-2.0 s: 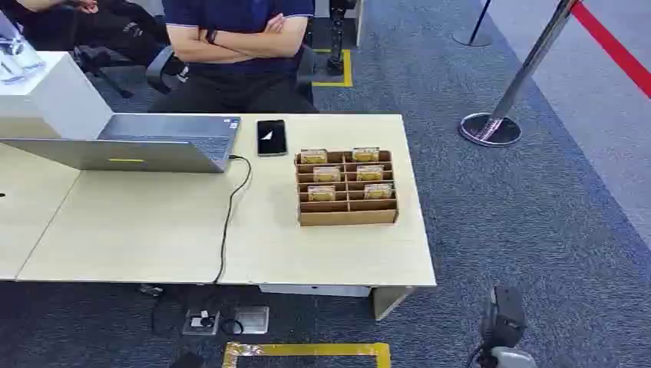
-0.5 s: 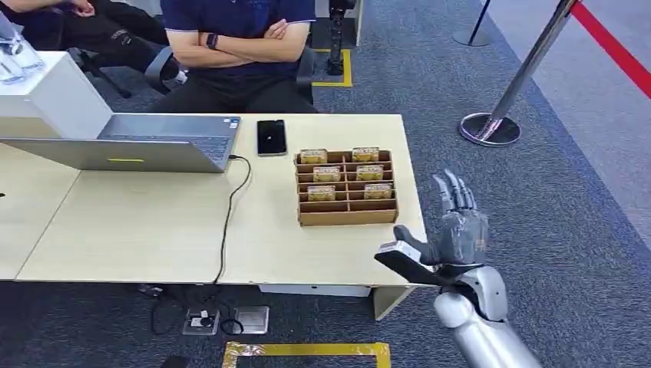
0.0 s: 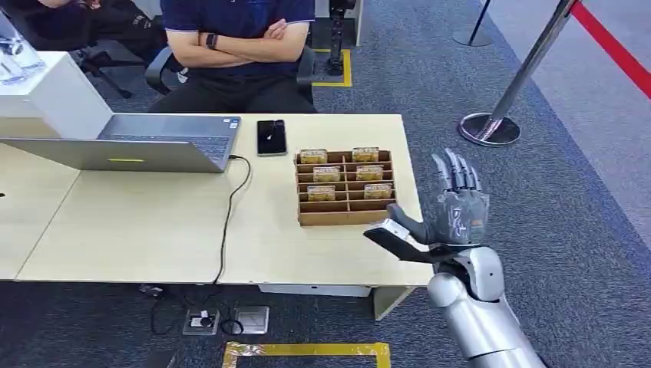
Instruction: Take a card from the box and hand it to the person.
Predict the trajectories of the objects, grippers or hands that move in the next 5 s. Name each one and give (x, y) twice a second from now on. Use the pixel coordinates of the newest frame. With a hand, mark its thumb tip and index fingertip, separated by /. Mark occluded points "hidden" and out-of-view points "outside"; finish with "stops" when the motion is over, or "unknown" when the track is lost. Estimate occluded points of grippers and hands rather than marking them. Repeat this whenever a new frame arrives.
right robot hand: (390, 206)/(433, 155) (390, 196)/(433, 147) (377, 195)/(422, 146) (361, 192)/(395, 136) (363, 185)/(393, 132) (371, 188)/(391, 136) (376, 187)/(391, 143) (387, 180)/(388, 161) (386, 181)/(386, 173) (378, 189)/(381, 176) (383, 191)/(383, 181)
human hand on the left: (272, 25)/(284, 19) (272, 25)/(284, 19) (272, 25)/(284, 19) (272, 25)/(284, 19) (271, 25)/(284, 19) (271, 25)/(283, 19) (270, 24)/(282, 18) (269, 25)/(281, 18) (266, 25)/(279, 19) (260, 21)/(272, 15) (252, 20)/(263, 15)

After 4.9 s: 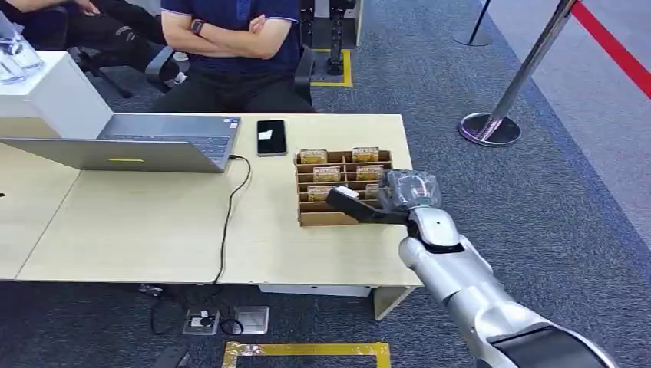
yellow printed card: (377, 192) (377, 192) (377, 192) (377, 192) (377, 192) (377, 192) (377, 192) (377, 192) (377, 192) (379, 182) (380, 173)
right robot hand: (382, 191)/(381, 182) (386, 191)/(387, 175) (390, 190)/(393, 169) (391, 190)/(395, 165) (385, 187)/(385, 169) (385, 188)/(385, 170) (384, 189)/(385, 172) (383, 191)/(383, 176) (381, 193)/(381, 180) (384, 184)/(384, 173) (386, 175)/(386, 166)
human hand on the left: (252, 20)/(263, 15) (250, 20)/(262, 15) (249, 20)/(260, 15) (250, 23)/(261, 18) (261, 34)/(274, 30) (263, 38)/(277, 34) (264, 39)/(278, 35) (261, 35)/(275, 31) (259, 32)/(272, 27) (260, 34)/(273, 30) (261, 37)/(275, 33)

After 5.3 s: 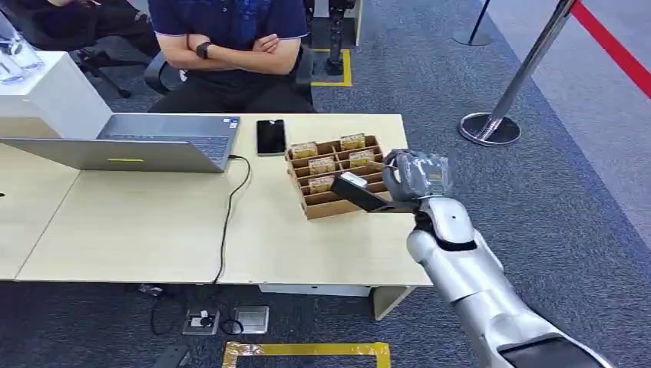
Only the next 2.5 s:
yellow printed card: (380, 167) (381, 135) (382, 103) (396, 106) (381, 153) (380, 172)
right robot hand: (388, 170)/(388, 162) (389, 138)/(391, 130) (390, 107)/(394, 99) (403, 108)/(407, 100) (408, 114)/(438, 67) (448, 183)/(505, 136)
human hand on the left: (261, 39)/(276, 35) (234, 69)/(239, 69) (206, 100)/(203, 103) (204, 109)/(197, 113) stops
human hand on the right: outside outside (370, 93)/(396, 89) (383, 104)/(406, 100) (373, 145)/(394, 151) (367, 160)/(380, 165)

